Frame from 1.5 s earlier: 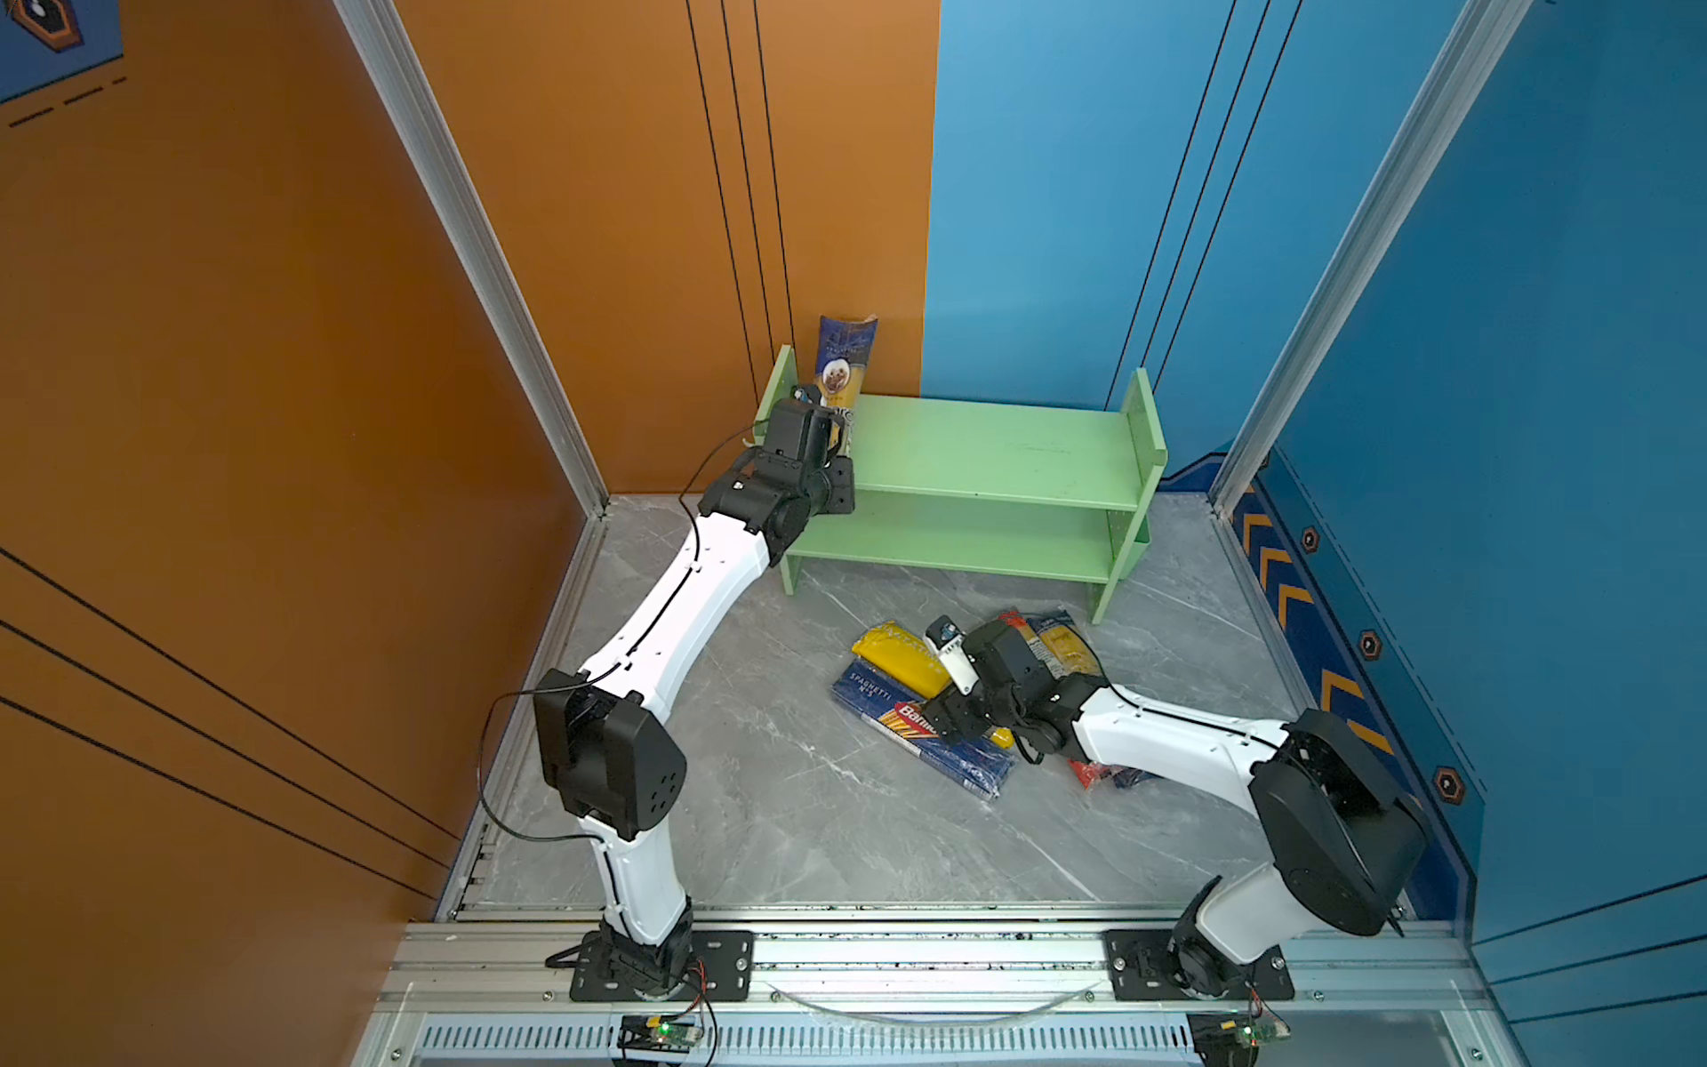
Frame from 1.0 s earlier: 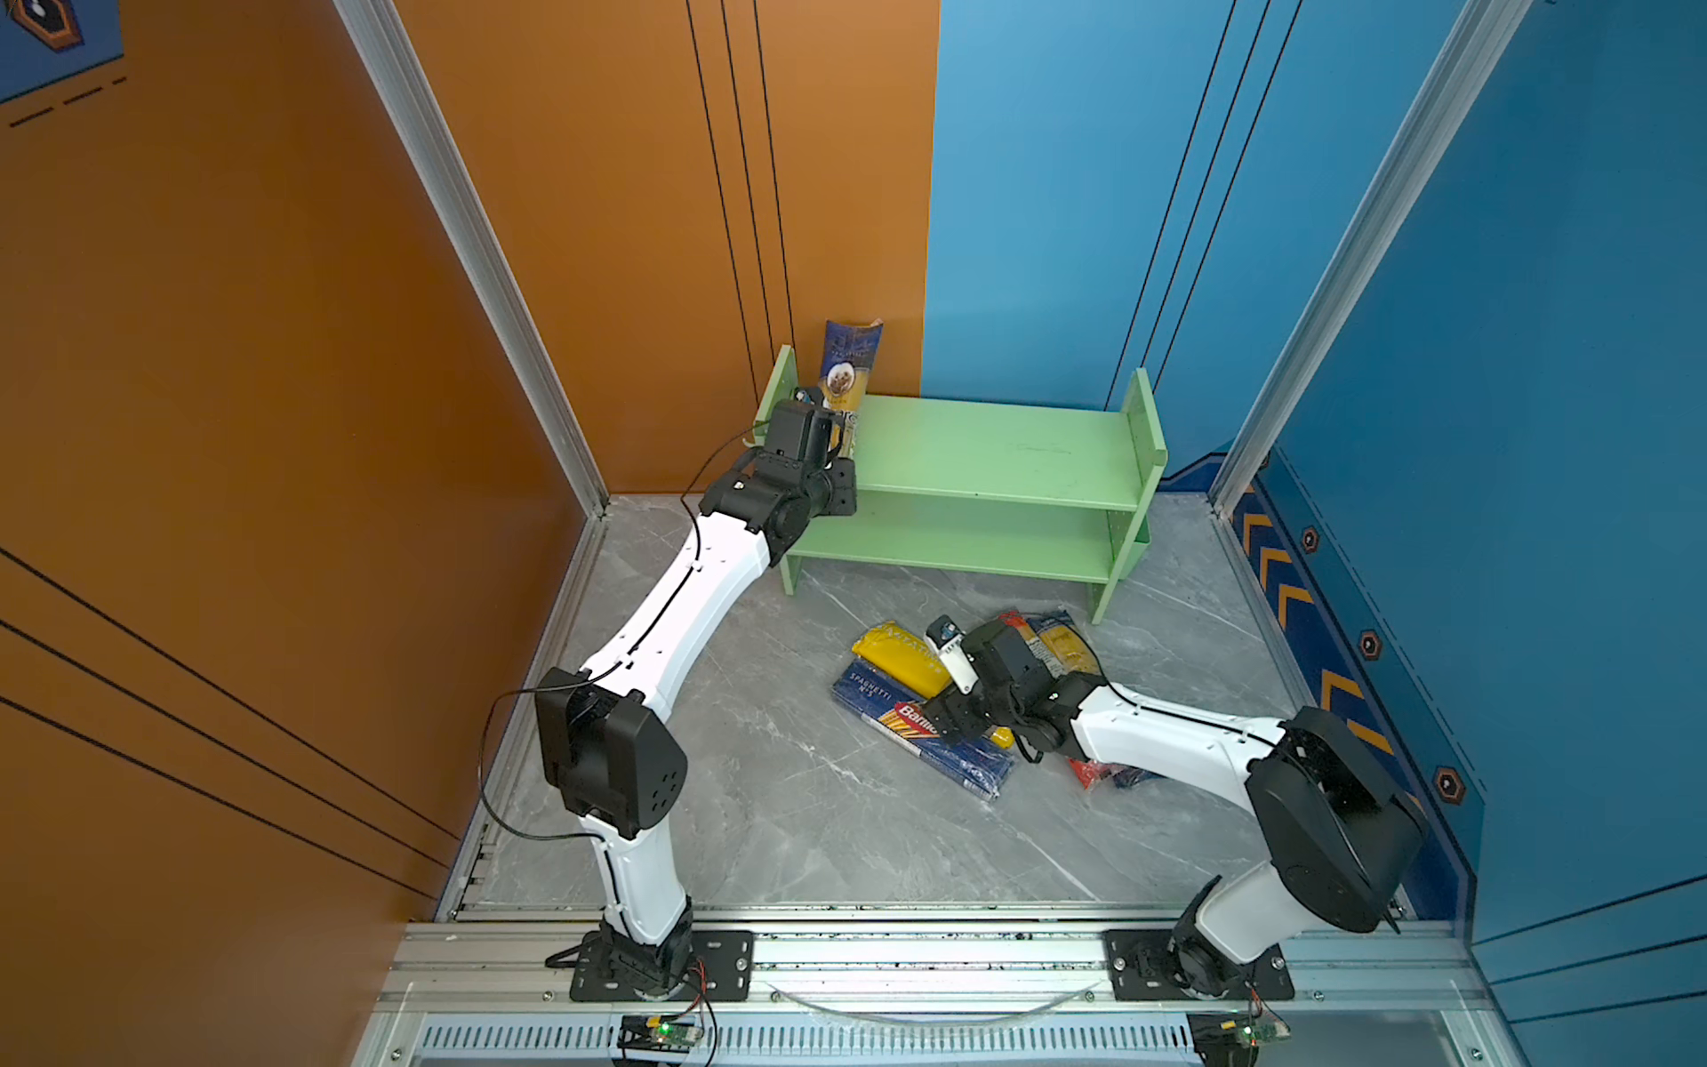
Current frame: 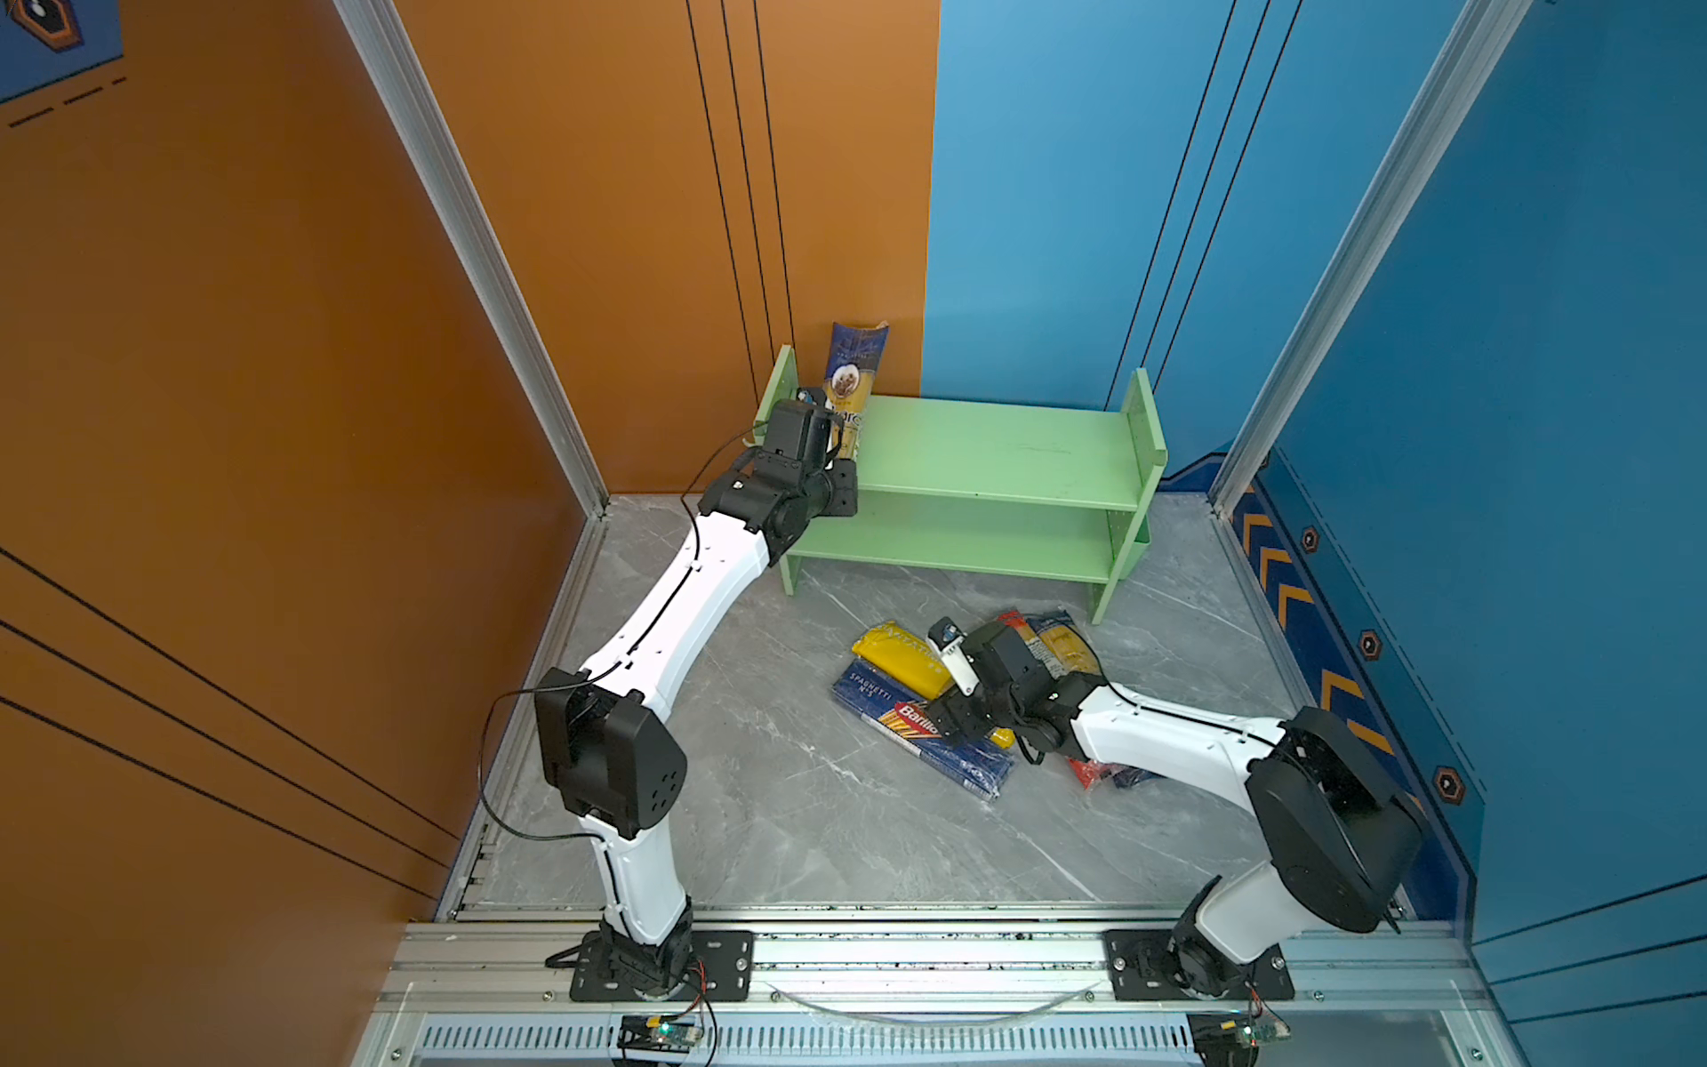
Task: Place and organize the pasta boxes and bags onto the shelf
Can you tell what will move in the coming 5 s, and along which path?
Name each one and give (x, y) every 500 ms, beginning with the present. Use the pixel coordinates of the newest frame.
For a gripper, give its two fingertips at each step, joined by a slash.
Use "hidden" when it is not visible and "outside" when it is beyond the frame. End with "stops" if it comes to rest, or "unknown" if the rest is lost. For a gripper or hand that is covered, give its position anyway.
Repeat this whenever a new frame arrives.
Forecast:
orange and navy pasta bag: (848, 395) (848, 410) (848, 426) stops
blue Barilla pasta pack: (920, 728) (920, 728) (920, 728) (920, 728) (920, 728) (906, 738) (884, 748) (865, 750) (847, 752) (842, 748) (832, 683)
robot's left gripper: (821, 478)/(849, 478) (819, 461)/(853, 460) (810, 446)/(852, 445) (777, 459)/(823, 457) (776, 570)/(818, 566) (778, 649)/(819, 643) (766, 699)/(807, 691) (761, 712)/(804, 703) (752, 721)/(796, 709) stops
robot's right gripper: (930, 710)/(978, 670) (931, 711)/(980, 671) (932, 709)/(980, 668) (949, 714)/(998, 669) (991, 718)/(1044, 677) (991, 739)/(1037, 691) (905, 770)/(942, 713) (895, 789)/(931, 729) (865, 844)/(889, 769) (849, 839)/(872, 767) (839, 759)/(873, 699)

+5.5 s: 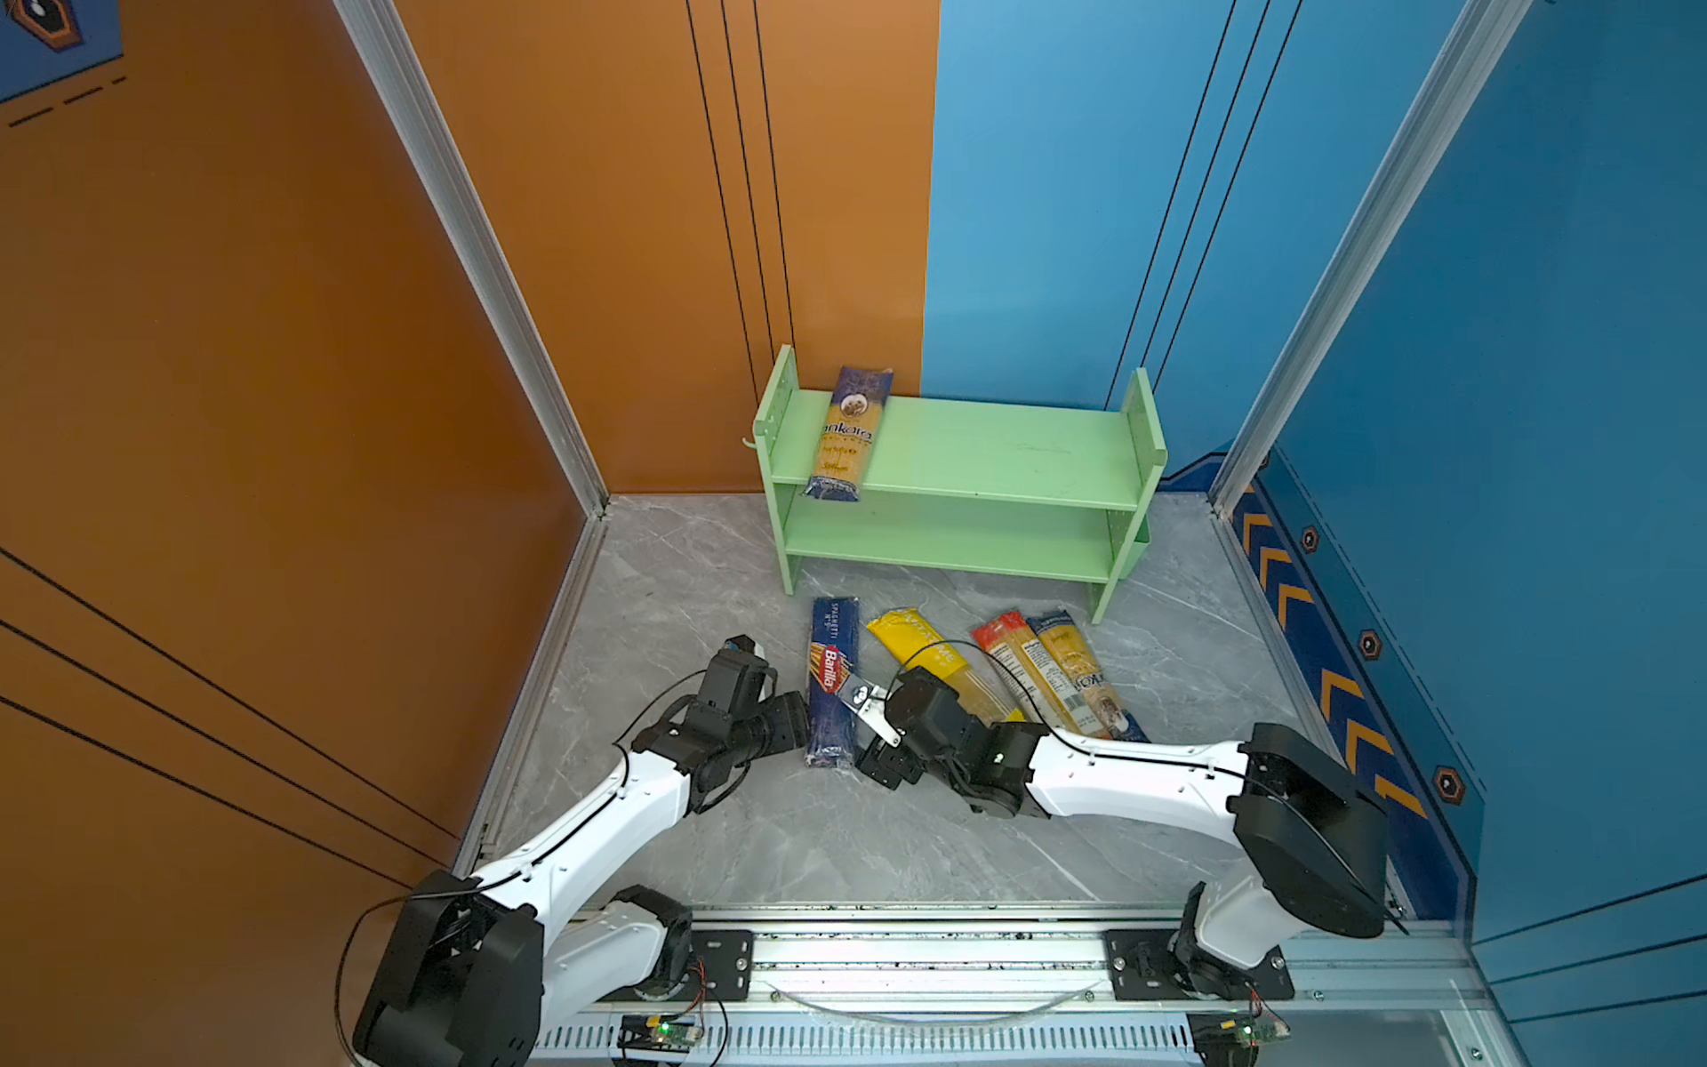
robot's left gripper: (766, 725)/(810, 715) (795, 732)/(841, 724) (808, 729)/(856, 724) (807, 728)/(860, 723) (807, 737)/(862, 734) (801, 738)/(861, 738) (796, 738)/(857, 739) (793, 736)/(857, 738) (801, 735)/(853, 737) stops
robot's right gripper: (860, 742)/(898, 681) (897, 716)/(942, 663) (910, 718)/(958, 668) (917, 720)/(966, 671) stops

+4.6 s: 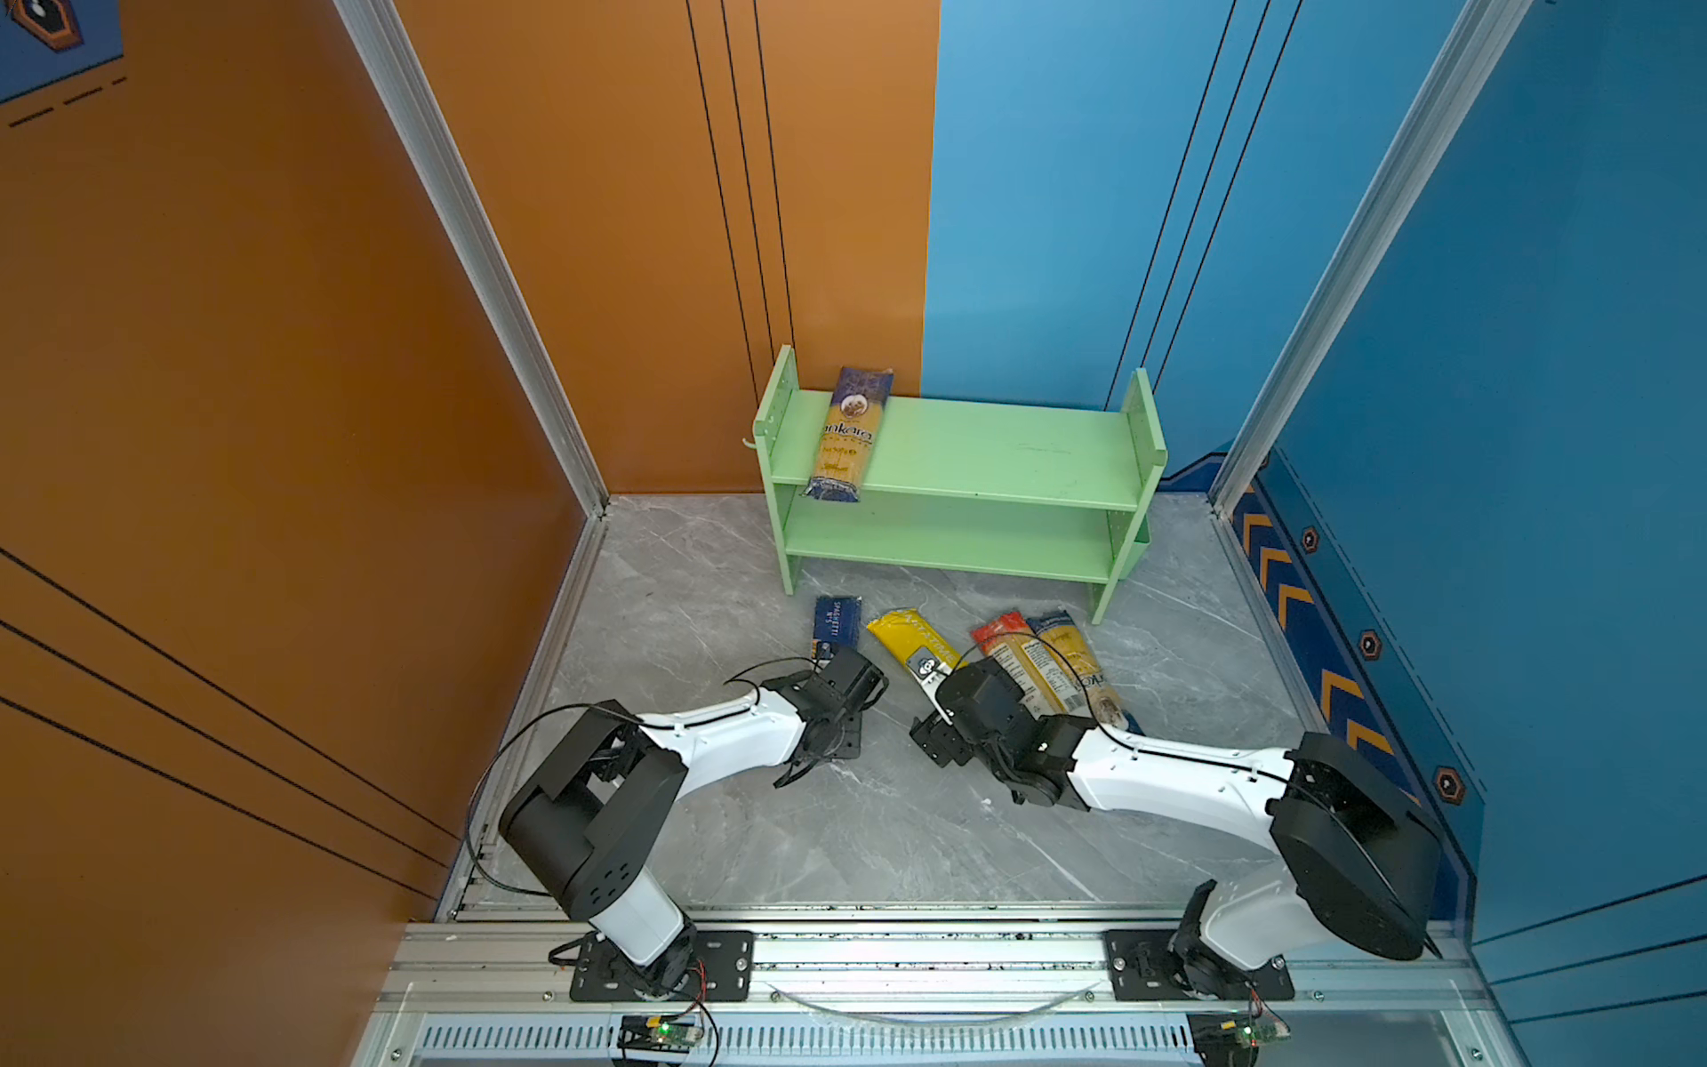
blue Barilla pasta pack: (832, 680) (827, 685) (823, 682) (820, 675) (830, 668) (838, 658) (850, 643) (881, 614) (914, 578) (940, 467) (957, 392)
robot's left gripper: (814, 732)/(841, 734) (812, 734)/(838, 737) (794, 742)/(820, 747) (793, 726)/(820, 731) (803, 713)/(830, 720) (805, 717)/(831, 723) (815, 701)/(842, 708) (843, 697)/(869, 704) (877, 649)/(902, 657) (917, 543)/(944, 549) (945, 444)/(972, 447)
robot's right gripper: (921, 716)/(970, 669) (924, 719)/(973, 672) (929, 717)/(979, 671) (932, 715)/(983, 669) (935, 708)/(987, 665) (943, 703)/(996, 663) (971, 699)/(1028, 662) stops

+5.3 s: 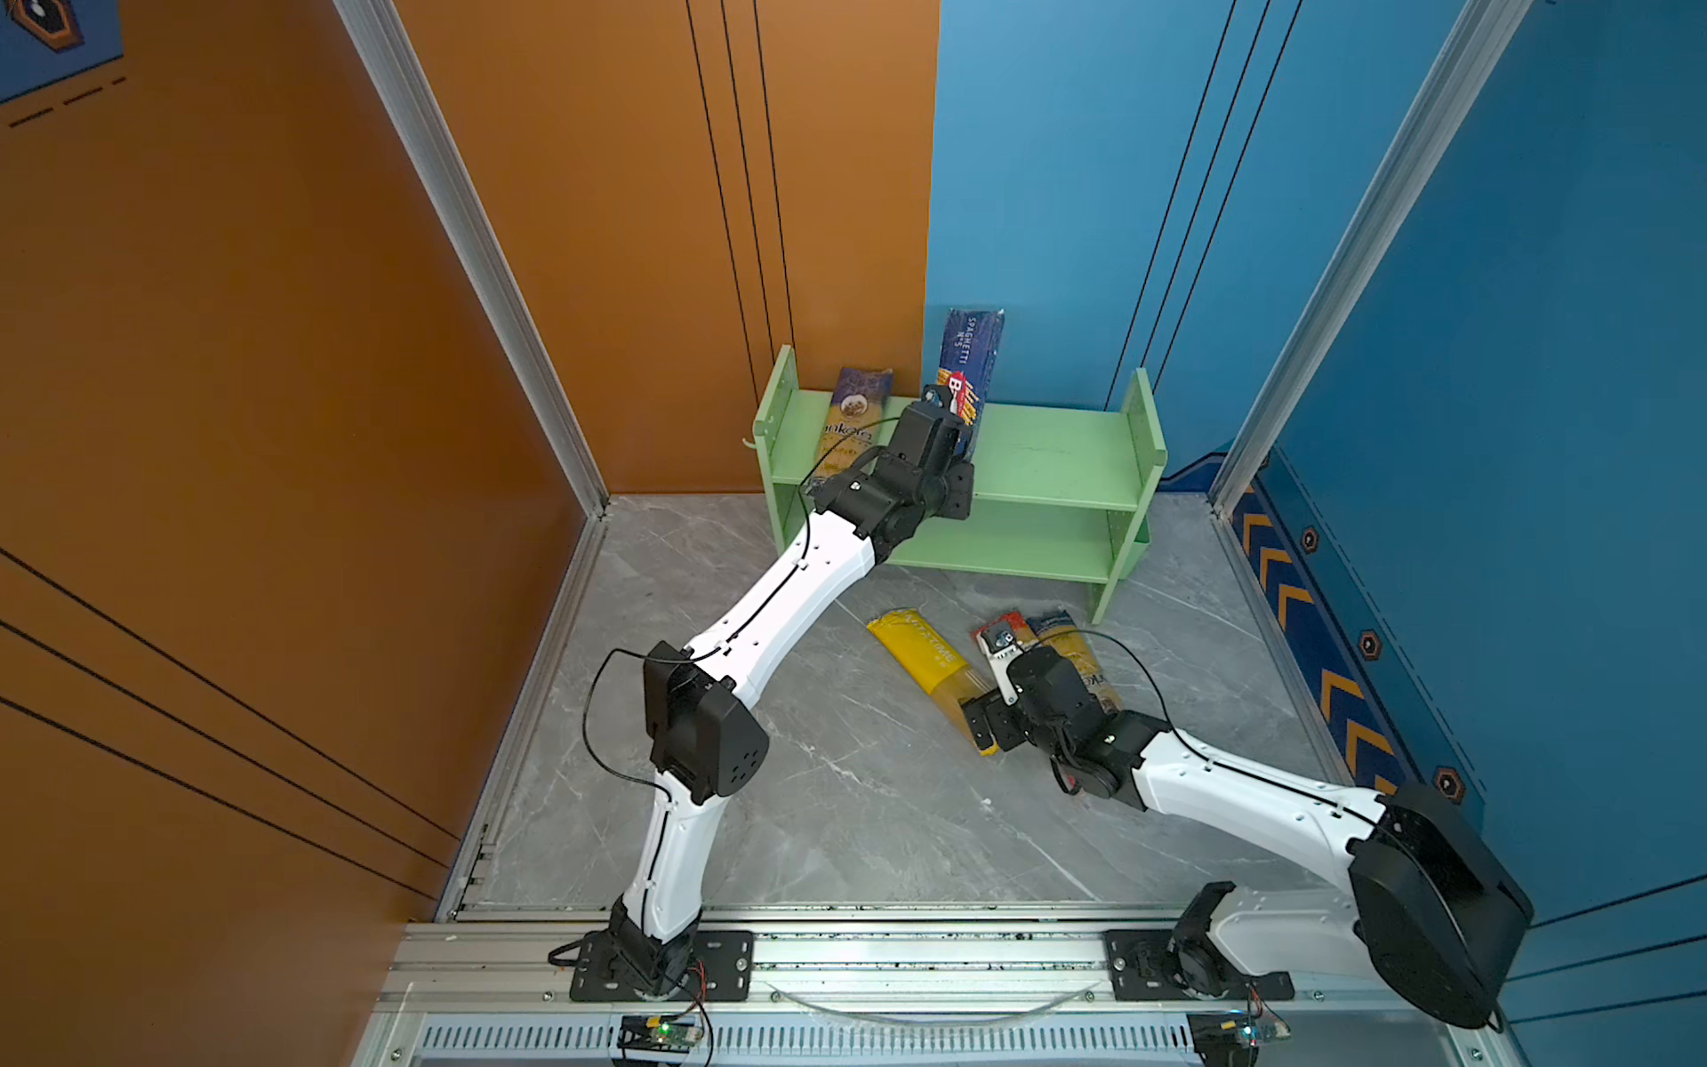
blue Barilla pasta pack: (960, 400) (951, 398) (950, 400) (952, 415) (950, 436) stops
yellow pasta bag: (947, 680) (947, 680) (947, 680) (947, 680) (947, 680) (947, 680) (947, 680) (947, 680) (937, 682) (925, 685) (893, 686)
robot's left gripper: (936, 470)/(962, 473) (925, 469)/(951, 472) (924, 470)/(950, 473) (922, 468)/(953, 472) (924, 448)/(962, 452) (903, 437)/(972, 443) (869, 470)/(944, 479) (815, 556)/(885, 562) (781, 646)/(846, 643) (765, 678)/(829, 672) (769, 688)/(832, 682)
robot's right gripper: (964, 701)/(1023, 669) (965, 702)/(1023, 670) (964, 703)/(1022, 671) (964, 703)/(1022, 672) (964, 703)/(1022, 672) (964, 706)/(1023, 675) (968, 694)/(1028, 663) (977, 654)/(1039, 627) (993, 661)/(1050, 635) (967, 682)/(1021, 653) (916, 708)/(972, 678)

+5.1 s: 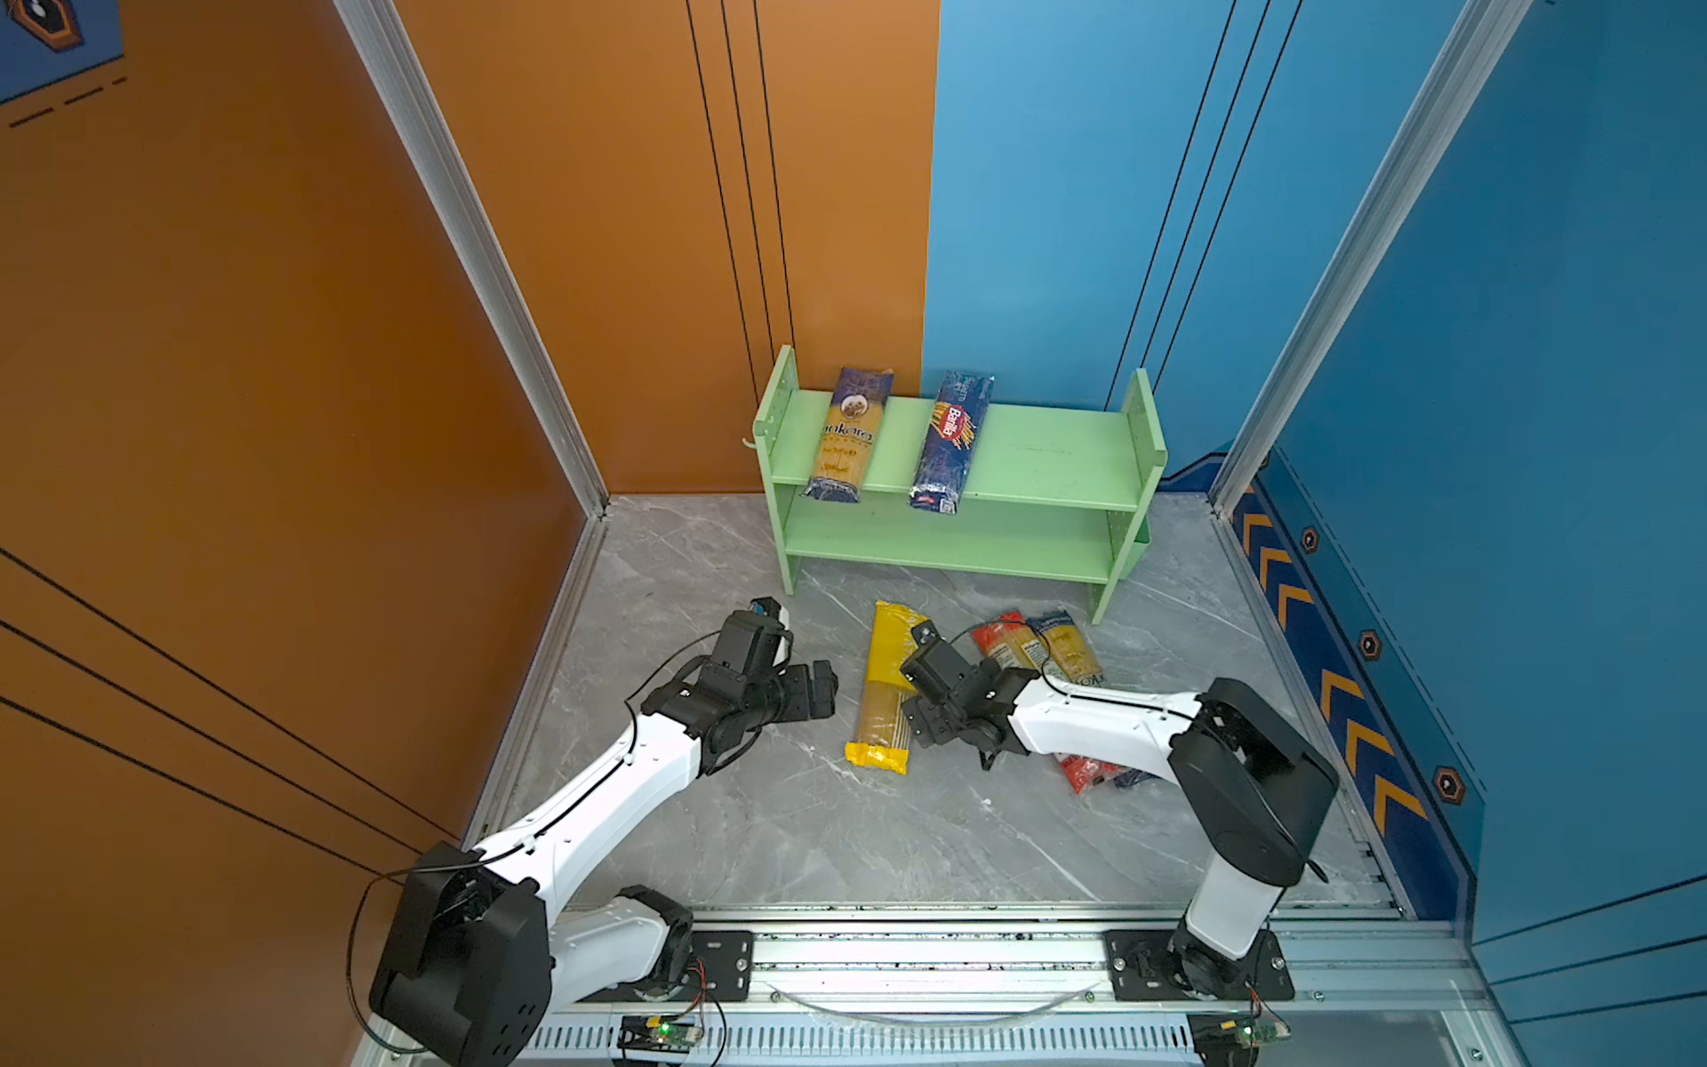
robot's left gripper: (774, 689)/(836, 684) (827, 712)/(889, 720) (856, 721)/(917, 737) (848, 721)/(910, 734) (851, 718)/(913, 730) (850, 725)/(912, 740) (855, 724)/(909, 738) (868, 724)/(899, 732) (869, 723)/(897, 731) (859, 729)/(886, 737) (847, 724)/(874, 732)
robot's right gripper: (921, 708)/(978, 679) (951, 677)/(1013, 655) (977, 676)/(1040, 659) (982, 677)/(1045, 662) stops

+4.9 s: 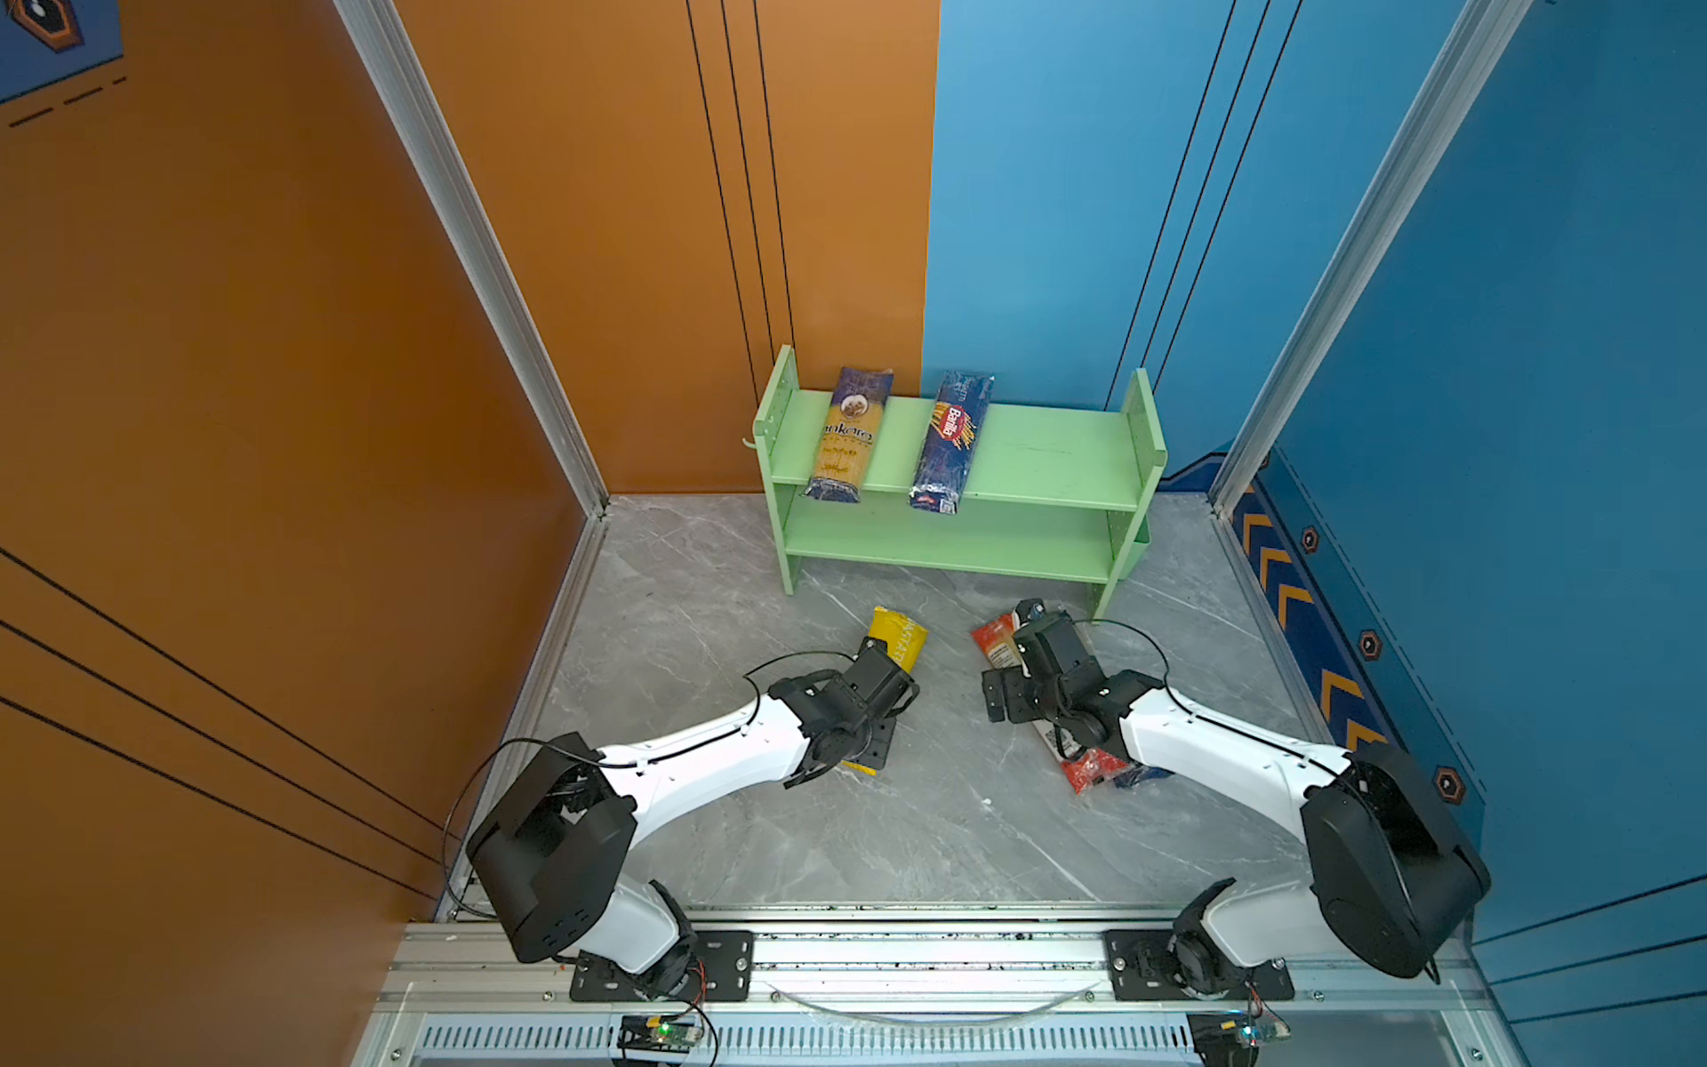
yellow pasta bag: (880, 691) (879, 670) (887, 630) (918, 592) (971, 544) (1040, 448) (1048, 428) (1056, 408) (1062, 408) stops
robot's left gripper: (848, 726)/(875, 734) (839, 719)/(867, 727) (851, 674)/(880, 684) (876, 645)/(906, 659) (923, 599)/(954, 614) (996, 516)/(1028, 527) (1025, 477)/(1058, 484) (1028, 477)/(1059, 482) stops
robot's right gripper: (988, 685)/(1051, 674) (989, 684)/(1052, 673) (997, 684)/(1060, 677) (1004, 683)/(1068, 677) (1012, 688)/(1076, 684) (1011, 700)/(1075, 695) (1011, 717)/(1075, 712) (1014, 724)/(1077, 720) stops

